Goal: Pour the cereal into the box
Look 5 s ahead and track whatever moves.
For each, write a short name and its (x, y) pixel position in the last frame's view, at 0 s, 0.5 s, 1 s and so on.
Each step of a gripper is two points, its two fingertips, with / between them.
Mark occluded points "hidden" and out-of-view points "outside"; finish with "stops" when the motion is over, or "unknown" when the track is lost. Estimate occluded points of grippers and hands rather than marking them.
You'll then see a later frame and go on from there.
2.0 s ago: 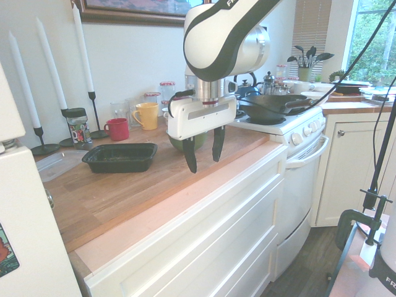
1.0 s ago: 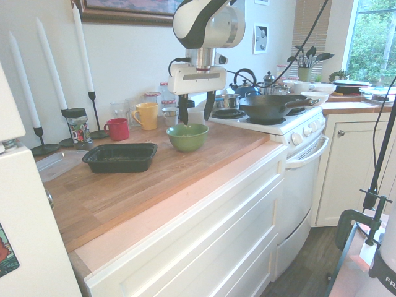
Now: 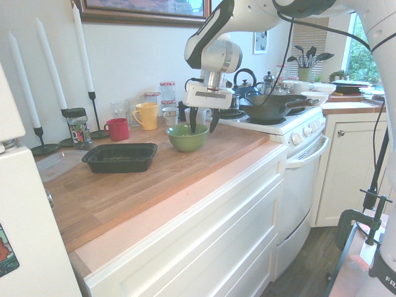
green bowl: (187, 137) (187, 137) (187, 137) (186, 138) (184, 139) (182, 132) (167, 129) (152, 125) (141, 122) (136, 120) (133, 119)
tan cereal: hidden hidden hidden hidden hidden (181, 135) (167, 132) (153, 129) (142, 127) (137, 127) (135, 127)
robot gripper: (193, 132)/(211, 132) (193, 137)/(209, 138) (197, 137)/(206, 138) (200, 135)/(204, 135) (198, 136)/(202, 136) (196, 130)/(199, 129) (182, 125)/(185, 124) (168, 120)/(172, 119) (157, 115)/(161, 113) (150, 110)/(153, 108) (147, 107)/(149, 105)

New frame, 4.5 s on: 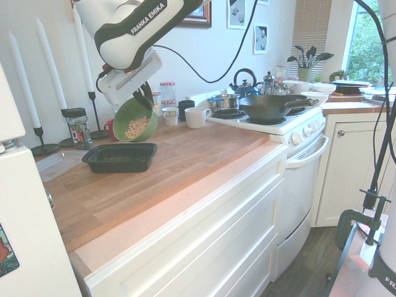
green bowl: (136, 120) (133, 119) (131, 118) (128, 117) (126, 116) (124, 116) (121, 119) (121, 112) (135, 113) (157, 121) (179, 127)
tan cereal: (137, 127) (135, 127) (132, 127) (130, 130) (127, 143) (124, 157) stops
robot gripper: (150, 110)/(153, 108) (147, 107)/(149, 105) (143, 105)/(146, 102) (139, 102)/(141, 99) (135, 100)/(137, 97) (131, 98)/(132, 95) (125, 101)/(126, 97) (129, 96)/(131, 93) (148, 103)/(152, 101) (172, 115)/(176, 114) (193, 123)/(197, 124)

